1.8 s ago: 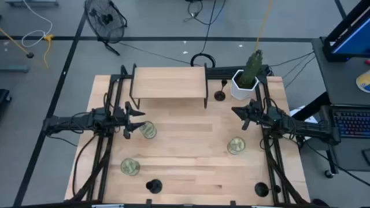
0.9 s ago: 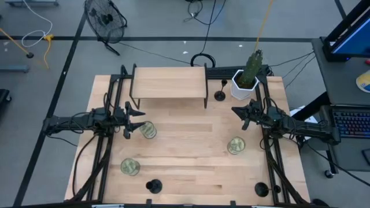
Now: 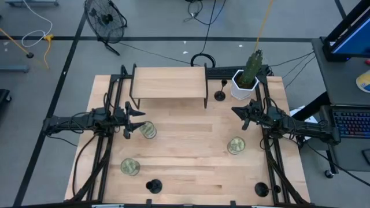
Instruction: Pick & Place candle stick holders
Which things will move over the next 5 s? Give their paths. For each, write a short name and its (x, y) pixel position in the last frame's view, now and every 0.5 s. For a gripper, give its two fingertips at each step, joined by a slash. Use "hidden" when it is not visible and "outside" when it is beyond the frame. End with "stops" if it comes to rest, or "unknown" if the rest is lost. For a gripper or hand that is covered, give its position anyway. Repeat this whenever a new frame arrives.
robot's left gripper: (146, 115)/(146, 124) (146, 115)/(146, 124) (146, 115)/(146, 124) (145, 111)/(145, 120) (143, 113)/(144, 123) (141, 112)/(141, 122) (149, 112)/(151, 118) (139, 121)/(144, 125) (136, 123)/(142, 128) stops

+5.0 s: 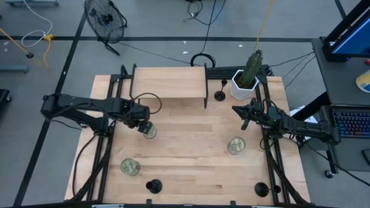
green glass candle holder: (148, 130) (148, 130) (148, 130) (148, 131) (147, 132) (147, 133) (152, 129) (157, 108) (157, 87) (151, 70) (147, 66)
robot's left gripper: (137, 125)/(144, 129) (136, 129)/(144, 132) (134, 130)/(143, 132) (136, 131)/(144, 133) (139, 132)/(141, 132) (140, 131)/(140, 131) (144, 126)/(144, 126) (154, 109)/(154, 109) (146, 83)/(146, 83) (141, 66)/(141, 66) (138, 63)/(138, 63)

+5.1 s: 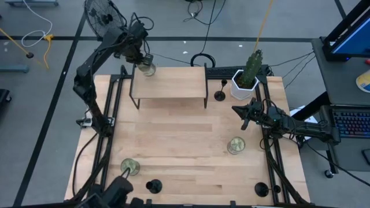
robot's left gripper: (138, 63)/(138, 63) (137, 65)/(137, 65) (138, 66)/(138, 66) (139, 66)/(139, 66) (139, 66)/(139, 66) (140, 67)/(140, 67) (144, 69)/(144, 69) (139, 66)/(139, 66) (138, 70)/(138, 70) stops

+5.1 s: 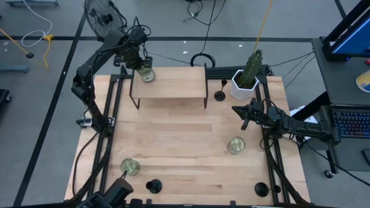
robot's left gripper: (137, 70)/(138, 70) (137, 70)/(138, 70) (135, 70)/(139, 70) (132, 69)/(136, 69) (137, 89)/(139, 91) (139, 113)/(140, 114) (135, 136)/(137, 139) (122, 145)/(128, 153) (119, 150)/(126, 159) (120, 151)/(126, 161) (121, 153)/(126, 163)

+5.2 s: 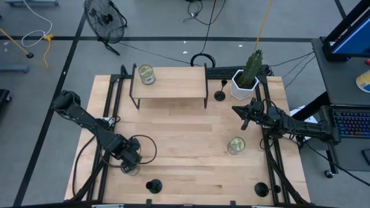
green glass candle holder: (130, 167) (130, 167) (130, 167) (133, 167) (137, 167) (143, 152) (152, 126) (160, 101) (162, 88) (164, 75) (162, 72)
robot's left gripper: (121, 152)/(126, 162) (124, 155)/(128, 165) (126, 157)/(127, 161) (128, 159)/(129, 160) (132, 160)/(132, 160) (129, 148)/(129, 148) (138, 120)/(138, 120) (152, 94)/(152, 94) (161, 75)/(161, 75) (157, 68)/(157, 68) (155, 67)/(155, 67)

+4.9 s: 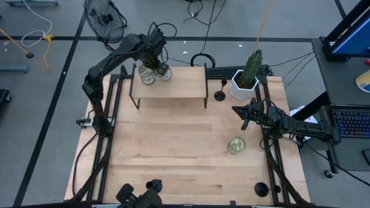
robot's left gripper: (155, 67)/(155, 67) (154, 67)/(154, 67) (156, 69)/(156, 69) (157, 67)/(157, 67) (156, 67)/(157, 67) (157, 58)/(158, 59) (173, 58)/(175, 60) (181, 63)/(183, 65) (178, 69)/(180, 70) (175, 73)/(177, 75) (171, 76)/(173, 77)

